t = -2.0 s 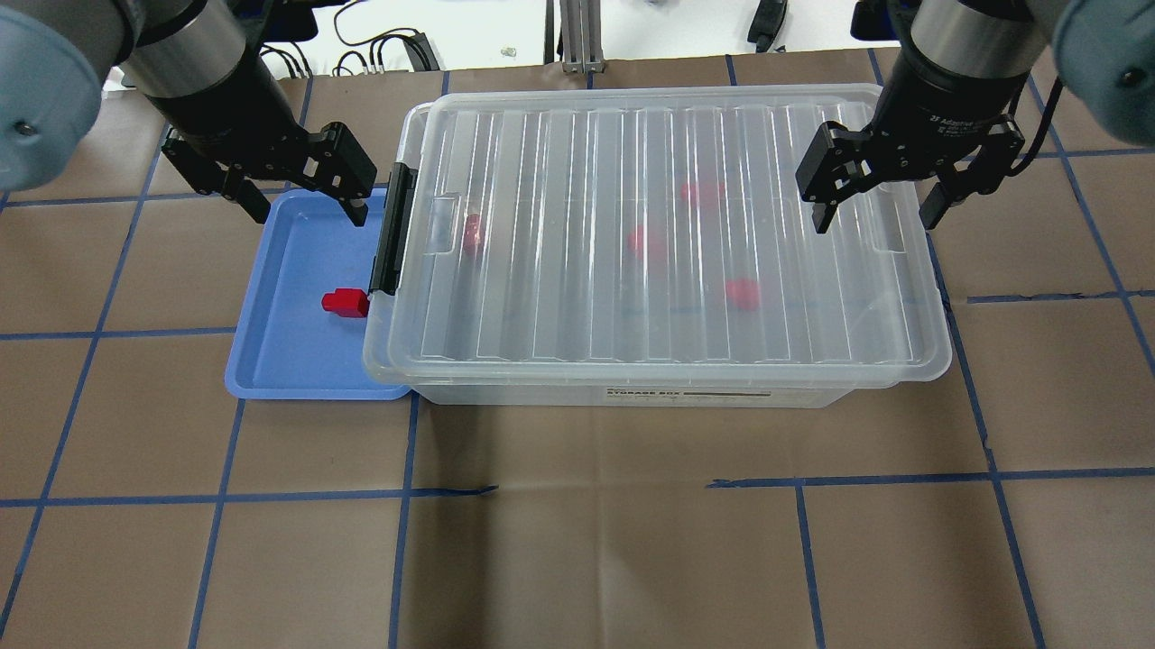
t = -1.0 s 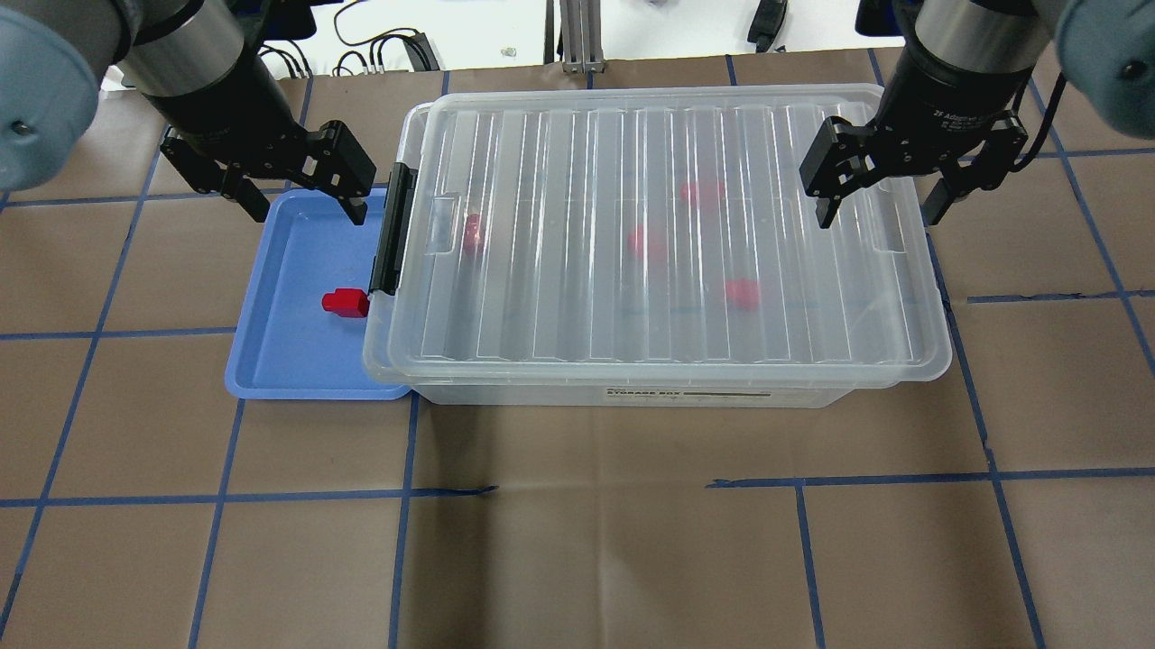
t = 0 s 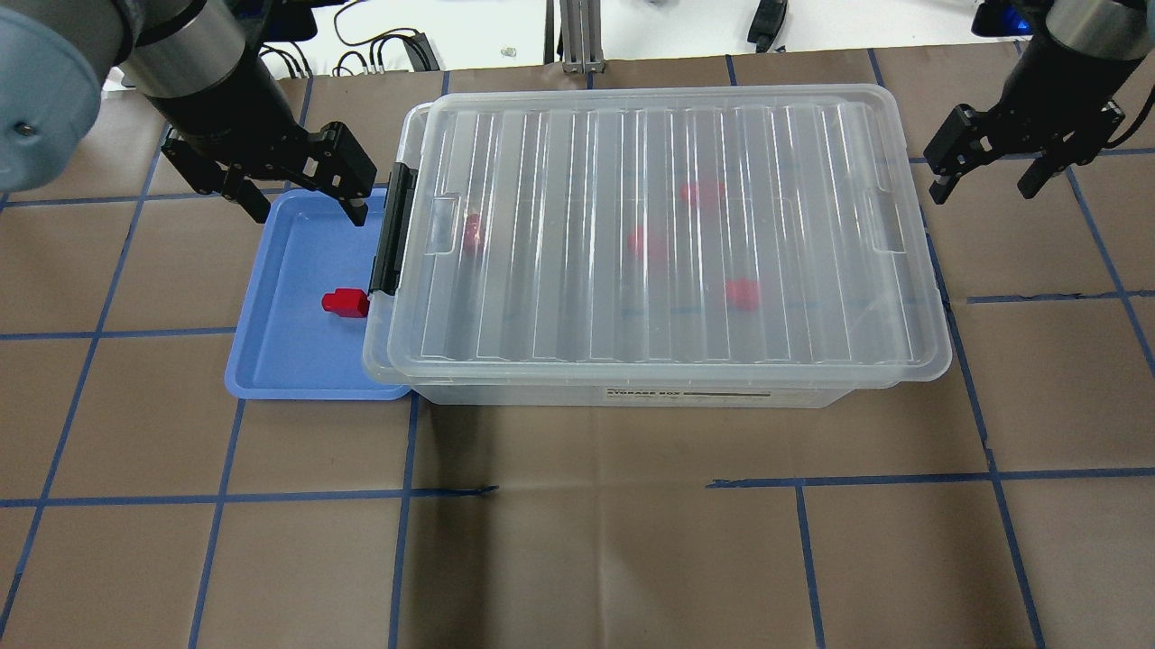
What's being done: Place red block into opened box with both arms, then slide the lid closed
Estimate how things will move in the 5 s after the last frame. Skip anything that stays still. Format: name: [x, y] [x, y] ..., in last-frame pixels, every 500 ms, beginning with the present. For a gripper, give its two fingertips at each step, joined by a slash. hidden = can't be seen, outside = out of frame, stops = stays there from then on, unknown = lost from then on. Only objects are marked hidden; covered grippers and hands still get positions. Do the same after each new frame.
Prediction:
clear ribbed plastic lid: [666, 234] [666, 234] [670, 234] [692, 234] [741, 233] [791, 233] [839, 234] [854, 234] stops
robot's left gripper: [271, 216]/[359, 218] [273, 215]/[362, 217] [285, 205]/[367, 215] [297, 193]/[349, 236] [319, 187]/[328, 252] [310, 188]/[299, 254] [301, 211]/[284, 272] [325, 231]/[312, 287] [346, 256]/[336, 309] [357, 281]/[347, 328] [348, 292]/[344, 313]
robot's right gripper: [936, 198]/[1019, 193] [923, 241]/[999, 239] [910, 253]/[984, 252] [931, 255]/[1006, 248] [985, 253]/[1064, 241] [1043, 257]/[1125, 242] [1099, 259]/outside [1139, 254]/outside outside [1068, 156]/outside [906, 158]/[1011, 165]

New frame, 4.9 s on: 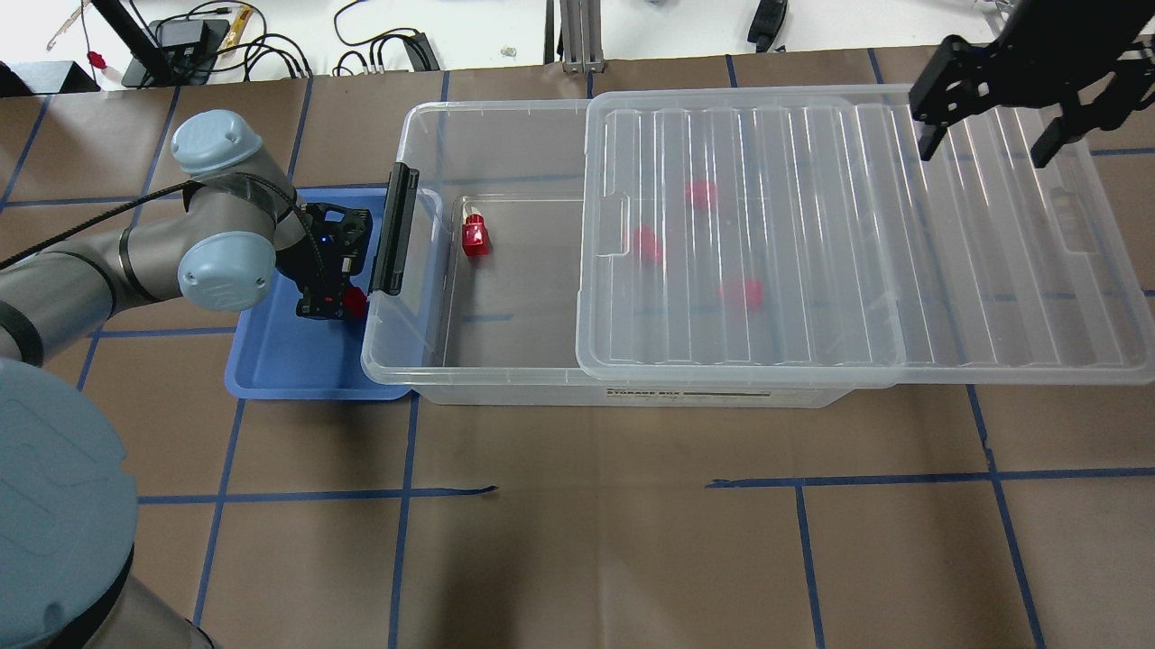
red block: [345, 303] [309, 257] [338, 232] [406, 254] [476, 277] [491, 297] stops
robot's left gripper: [350, 294]/[346, 317] [316, 252]/[311, 274] [343, 228]/[338, 252] [444, 239]/[442, 264] [484, 271]/[482, 293] [496, 292]/[494, 312] [493, 261]/[489, 308] [462, 220]/[460, 283] [415, 173]/[445, 235] [363, 172]/[439, 198] [289, 200]/[380, 197]
robot's right gripper: [927, 155]/[1032, 161] [826, 178]/[929, 184] [821, 192]/[922, 195] [822, 194]/[923, 198] [822, 192]/[924, 196] [823, 192]/[924, 196] [826, 188]/[928, 193] [904, 157]/[1008, 163] [1107, 167]/outside outside outside

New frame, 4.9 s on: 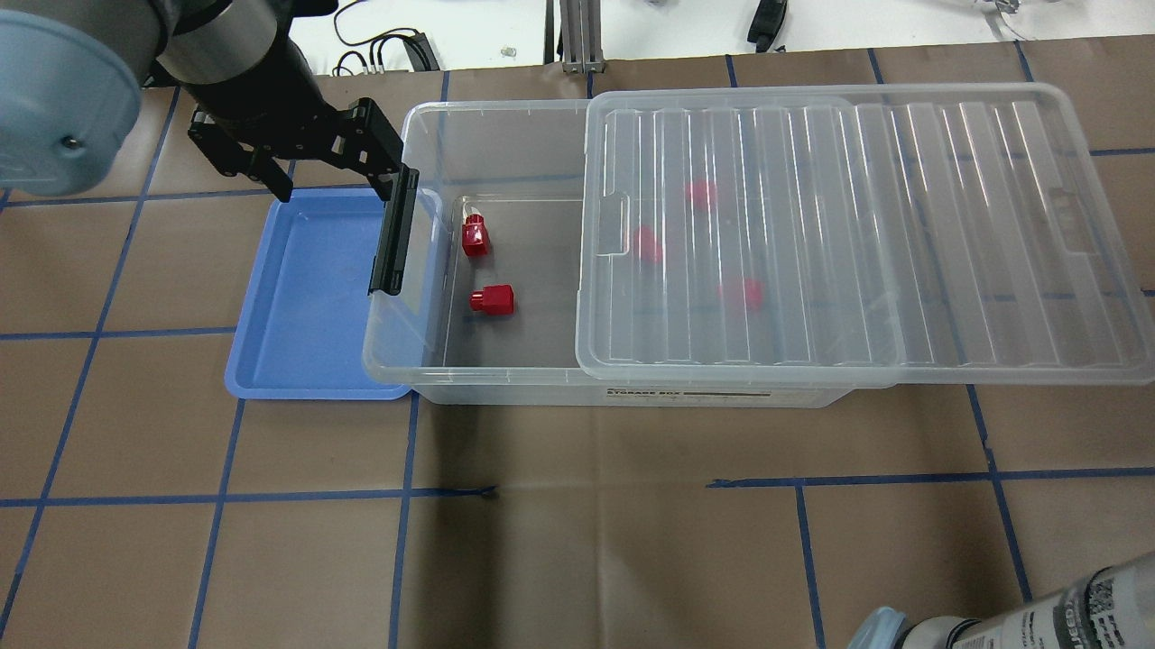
clear ribbed plastic lid: [854, 234] [847, 234] [808, 236] [761, 238] [735, 235] [699, 234] [676, 234] stops
robot's left gripper: [296, 195]/[386, 193] [272, 220]/[364, 214] [267, 224]/[359, 217] [266, 235]/[359, 228] stops
robot's right gripper: outside [1126, 281]/outside [1089, 283]/outside [1041, 292]/[1122, 298] [1012, 286]/[1090, 289] [974, 279]/[1050, 282] [947, 275]/[1023, 277] [970, 225]/[1052, 224] [940, 150]/[1033, 150] [838, 170]/[936, 171] [824, 202]/[924, 203]

